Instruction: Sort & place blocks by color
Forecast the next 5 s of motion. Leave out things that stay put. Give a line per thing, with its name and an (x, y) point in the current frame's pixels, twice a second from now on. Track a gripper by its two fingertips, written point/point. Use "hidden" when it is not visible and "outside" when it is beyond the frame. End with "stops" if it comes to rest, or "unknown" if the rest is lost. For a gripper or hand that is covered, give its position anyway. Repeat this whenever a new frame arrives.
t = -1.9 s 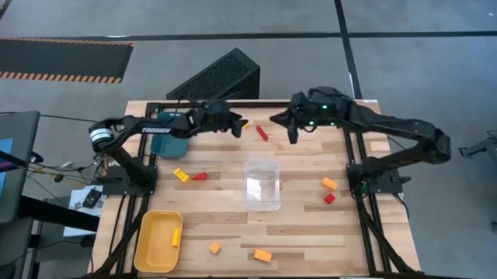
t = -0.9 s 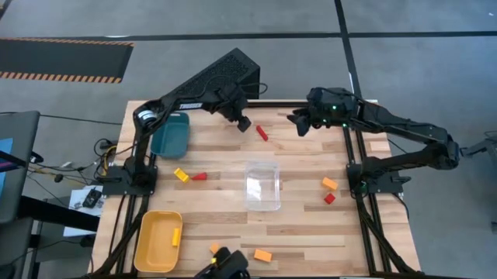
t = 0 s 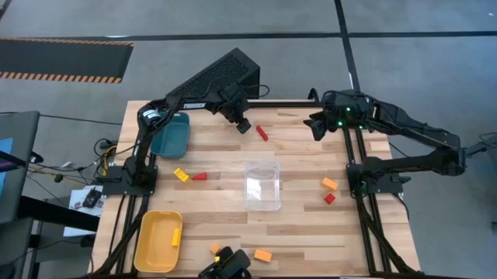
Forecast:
small yellow block: hidden hidden hidden hidden (244, 126) (247, 138) (251, 152) (251, 157) (255, 153) (256, 154) (256, 150)
robot's left gripper: (243, 120)/(248, 126) (243, 119)/(247, 125) (244, 121)/(247, 124) (240, 121)/(243, 125) (242, 123)/(244, 127) (249, 134)/(249, 140) (252, 150)/(252, 152) (252, 154)/(252, 155) (257, 149)/(258, 150) (258, 151)/(258, 151) (260, 143)/(261, 146)
robot's right gripper: (303, 122)/(310, 117) (303, 127)/(310, 121) (303, 128)/(310, 123) (303, 143)/(309, 140) (292, 153)/(297, 152) (275, 149)/(275, 146) (258, 161)/(256, 148) (257, 159)/(255, 144) (257, 160)/(255, 148) (256, 157)/(255, 151) (256, 151)/(255, 146)

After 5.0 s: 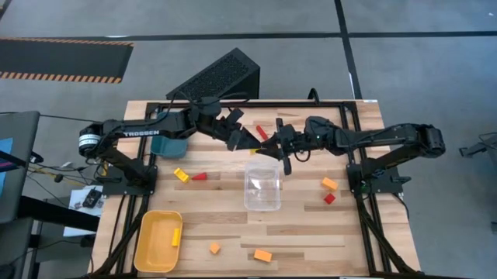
small yellow block: (256, 150) (256, 142) (256, 136) (255, 132) (252, 145) (249, 170) (245, 196) (222, 201) (193, 201) (164, 201) (171, 216)
robot's left gripper: (260, 143)/(261, 146) (256, 141)/(257, 146) (253, 133)/(253, 139) (251, 127)/(251, 135) (234, 119)/(232, 131) (234, 142)/(232, 155) (229, 171)/(230, 185) (215, 173)/(218, 186) (175, 151)/(178, 161) (165, 149)/(168, 160) (163, 147)/(167, 157)
robot's right gripper: (256, 151)/(255, 146) (256, 146)/(256, 142) (256, 135)/(256, 131) (256, 135)/(256, 132) (251, 146)/(252, 143) (245, 157)/(245, 155) (246, 196)/(246, 194) (228, 221)/(227, 218) (186, 200)/(186, 198) (165, 203)/(166, 200) (173, 220)/(173, 217)

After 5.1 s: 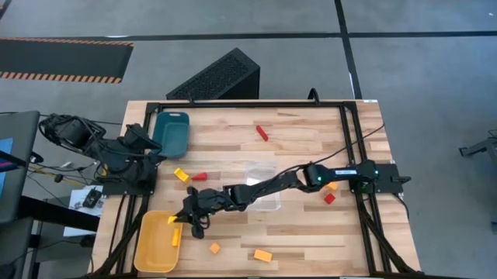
robot's left gripper: (163, 148)/(167, 158) (167, 153)/(172, 163) (169, 156)/(174, 167) (169, 158)/(174, 168) (170, 155)/(174, 166) (176, 153)/(181, 163) (191, 159)/(197, 169) (206, 162)/(213, 171) (193, 160)/(199, 171) (182, 147)/(186, 157) (178, 159)/(184, 167)
robot's right gripper: (174, 222)/(173, 218) (174, 221)/(174, 218) (174, 221)/(174, 215) (173, 222)/(172, 214) (176, 206)/(176, 200) (220, 177)/(220, 176) (247, 182)/(247, 181) (249, 205)/(249, 202) (217, 198)/(217, 189) (203, 174)/(205, 163) (211, 134)/(215, 127)

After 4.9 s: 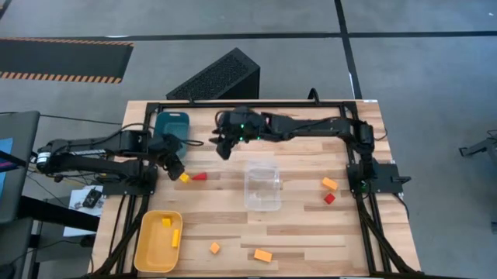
yellow arch block: (182, 175) (182, 175) (182, 175) (185, 176) (190, 177) (208, 144) (227, 132) (233, 137) (233, 136) (232, 135) (235, 120)
robot's left gripper: (179, 159)/(184, 167) (179, 158)/(186, 165) (173, 164)/(180, 171) (178, 171)/(182, 175) (186, 171)/(187, 172) (204, 138)/(204, 139) (223, 124)/(224, 125) (230, 128)/(230, 129) (230, 127)/(230, 128) (230, 125)/(230, 126) (223, 118)/(227, 125)
robot's right gripper: (209, 140)/(213, 132) (237, 118)/(241, 111) (254, 130)/(257, 124) (253, 131)/(256, 125) (258, 118)/(260, 112) (263, 125)/(262, 122) (248, 141)/(243, 139) (236, 139)/(230, 138) (235, 136)/(232, 136) (234, 137)/(232, 137) (237, 121)/(235, 120)

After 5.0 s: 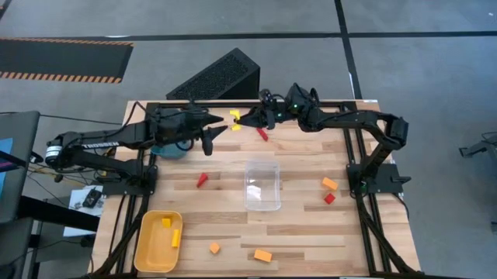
yellow arch block: (235, 120) (234, 142) (225, 164) (185, 196) (169, 215) (168, 217) (167, 225) (167, 231) stops
robot's left gripper: (223, 118)/(227, 125) (210, 135)/(215, 136) (194, 130)/(200, 134) (176, 140)/(180, 146) (174, 142)/(178, 147) (174, 142)/(178, 147) (172, 140)/(176, 145) (170, 140)/(174, 145) (185, 149)/(189, 154) (203, 145)/(207, 149) (233, 126)/(238, 132)
robot's right gripper: (237, 121)/(235, 120) (235, 145)/(234, 142) (226, 169)/(226, 163) (180, 202)/(181, 195) (169, 219)/(170, 212) (173, 221)/(173, 212) (172, 219)/(174, 207) (181, 205)/(184, 195) (219, 187)/(220, 181) (259, 172)/(261, 167) (281, 161)/(282, 157)

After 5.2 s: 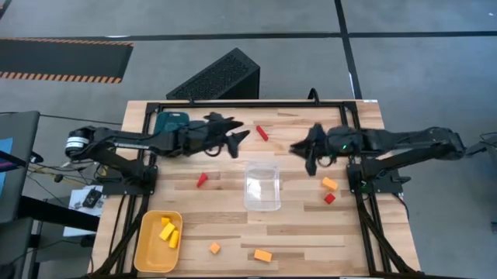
orange rectangular block: (330, 184) (330, 184) (330, 184) hidden hidden (313, 170) (303, 164) (286, 152) (272, 146) (263, 148) (259, 147)
robot's left gripper: (244, 123)/(250, 130) (253, 122)/(260, 132) (251, 132)/(257, 142) (249, 134)/(256, 145) (245, 137)/(251, 147) (245, 140)/(251, 147) (246, 138)/(253, 143) (253, 138)/(257, 146) (255, 136)/(256, 149) stops
robot's right gripper: (289, 151)/(290, 146) (305, 148)/(310, 141) (328, 170)/(336, 162) (330, 185)/(337, 177) (331, 188)/(338, 179) (319, 182)/(323, 178) (303, 159)/(307, 156) (286, 152)/(291, 147) (268, 153)/(271, 147) (262, 159)/(263, 152) (259, 154)/(259, 147)

